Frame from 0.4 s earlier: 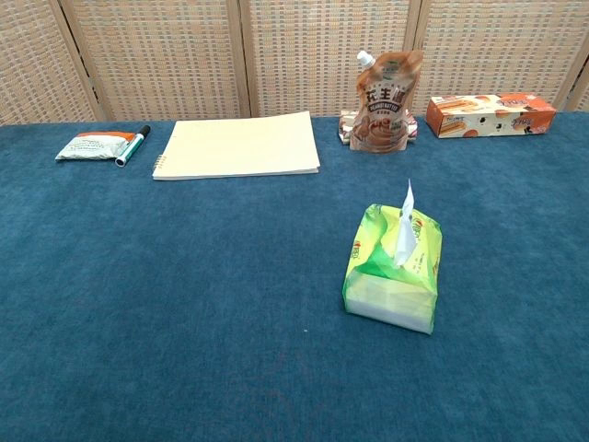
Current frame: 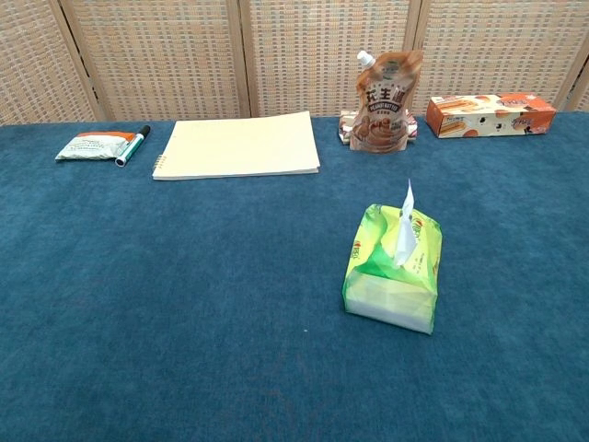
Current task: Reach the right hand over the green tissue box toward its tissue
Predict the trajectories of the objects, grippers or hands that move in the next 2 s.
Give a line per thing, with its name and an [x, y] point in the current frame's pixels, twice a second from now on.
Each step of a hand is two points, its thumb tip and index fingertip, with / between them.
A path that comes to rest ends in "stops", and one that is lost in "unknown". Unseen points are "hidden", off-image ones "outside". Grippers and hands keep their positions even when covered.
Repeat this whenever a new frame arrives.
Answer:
white tissue sheet: [406, 228] [406, 228] [406, 228] [405, 226] [401, 139]
right robot hand: outside [576, 207]/[487, 101] [426, 224]/[374, 192] [410, 220]/[398, 204] [404, 101]/[408, 91]

